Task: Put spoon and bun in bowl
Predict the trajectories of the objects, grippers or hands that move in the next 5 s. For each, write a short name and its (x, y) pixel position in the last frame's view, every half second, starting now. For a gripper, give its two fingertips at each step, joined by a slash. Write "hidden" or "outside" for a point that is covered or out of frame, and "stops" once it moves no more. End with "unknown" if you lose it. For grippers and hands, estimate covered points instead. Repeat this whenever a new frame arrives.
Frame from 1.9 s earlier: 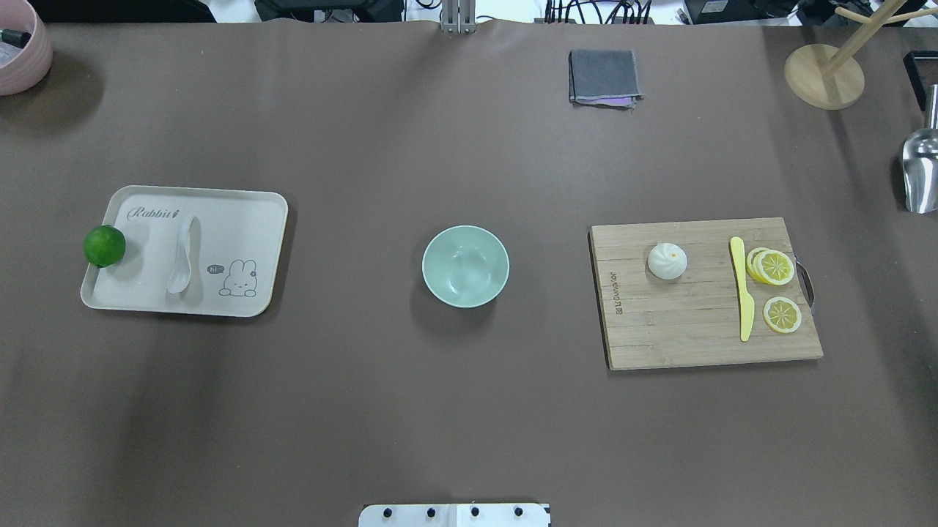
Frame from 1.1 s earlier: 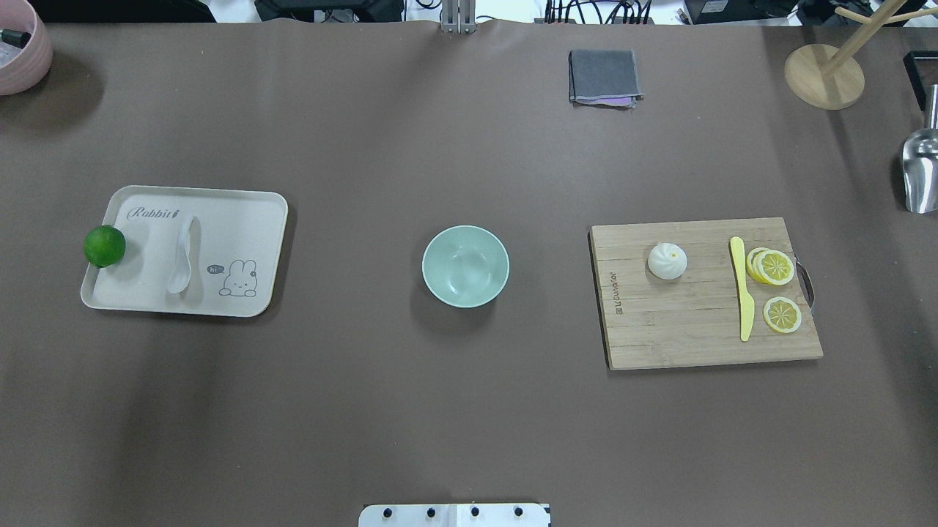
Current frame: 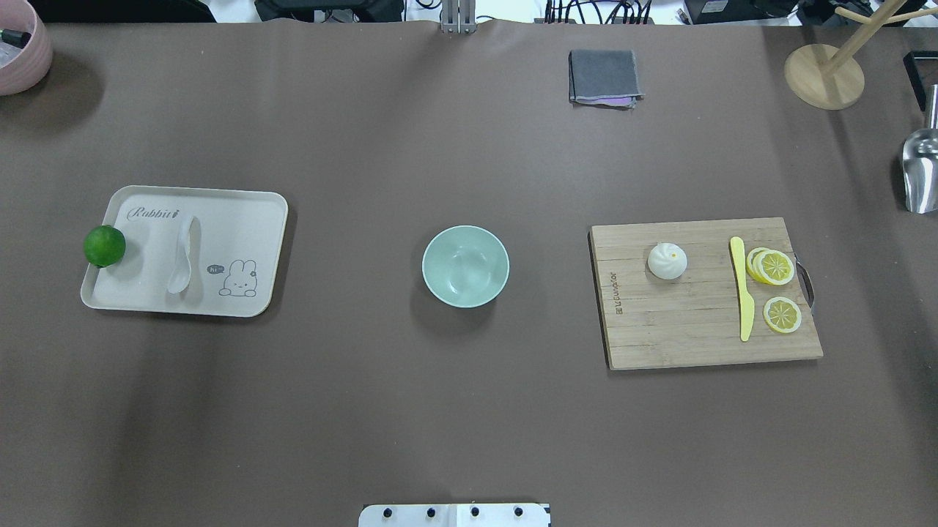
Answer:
white ceramic spoon: (182, 256) (182, 256) (182, 256) (182, 256) (182, 256) (182, 256) (182, 256) (182, 256) (182, 256) (195, 249) (258, 239)
robot's left gripper: outside outside outside outside outside (35, 215)/(91, 208) (120, 221)/(170, 215) (153, 231)/(196, 225) (170, 243)/(201, 239) (185, 241)/(194, 240) (253, 215)/(262, 214)
robot's right gripper: outside outside outside outside outside (877, 226)/(920, 217) (787, 246)/(832, 241) (721, 255)/(767, 251) (689, 263)/(736, 258) (682, 265)/(729, 262) (667, 265)/(714, 260)

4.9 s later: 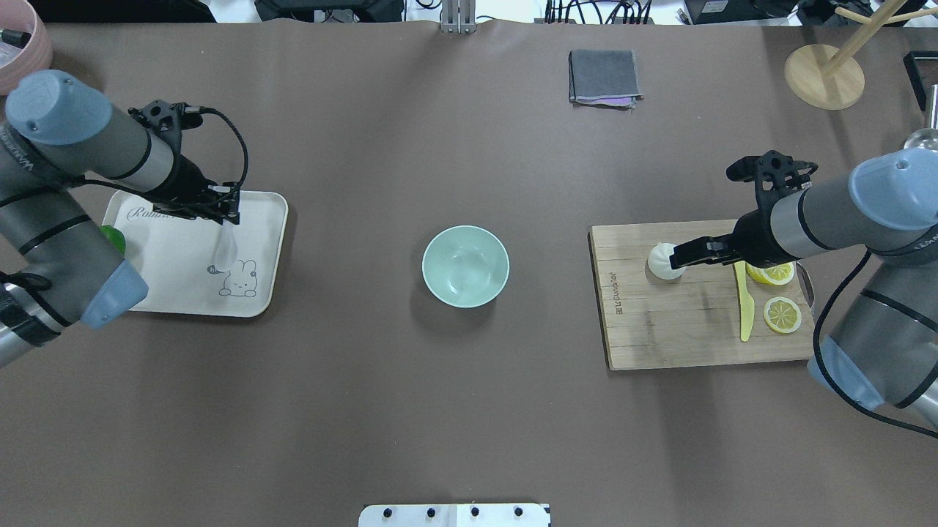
white ceramic spoon: (224, 239) (340, 240) (382, 246) (425, 253) (463, 259) (463, 259) (463, 259) (462, 258) (460, 258) stops
white steamed bun: (667, 261) (666, 261) (664, 261) (662, 261) (651, 261) (567, 262) (494, 265) (478, 271) (461, 278) (472, 275) (479, 277)
robot's left gripper: (225, 221)/(234, 220) (340, 218)/(349, 216) (400, 231)/(409, 228) (434, 227)/(444, 225) (430, 227)/(465, 217) (329, 209)/(381, 195) (157, 200)/(208, 195) (128, 201)/(179, 196) (127, 201)/(178, 196) (124, 202)/(176, 198) (102, 201)/(154, 196)
robot's right gripper: (672, 264)/(719, 260) (657, 264)/(703, 259) (649, 257)/(693, 252) (656, 260)/(673, 258) (653, 257)/(661, 256) (588, 242)/(595, 242) (483, 264)/(489, 265) (455, 283)/(461, 283) (460, 265)/(466, 266) (452, 271)/(496, 276) (461, 266)/(517, 273)

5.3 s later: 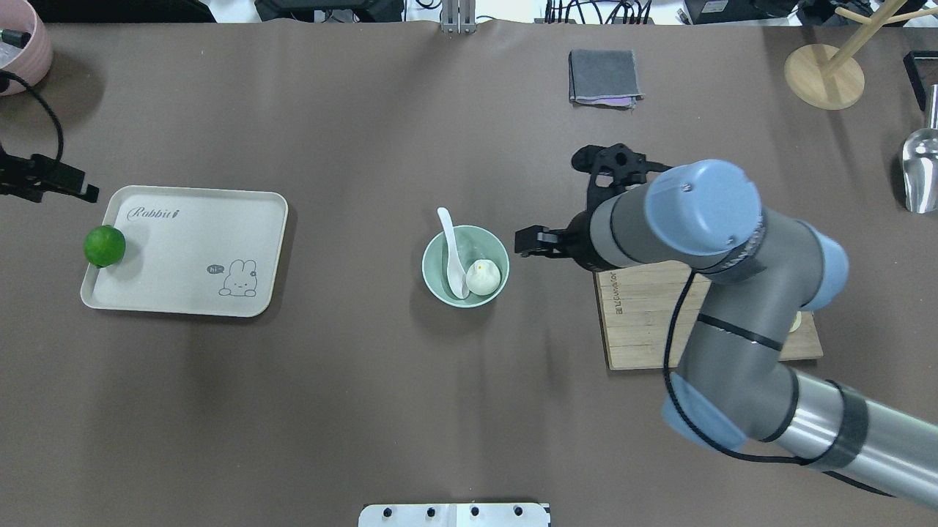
robot's left gripper: (37, 196)/(90, 197) outside outside outside outside outside outside outside outside stops
robot's right gripper: (528, 251)/(584, 257) (717, 231)/(772, 226) (908, 249)/outside outside outside outside stops

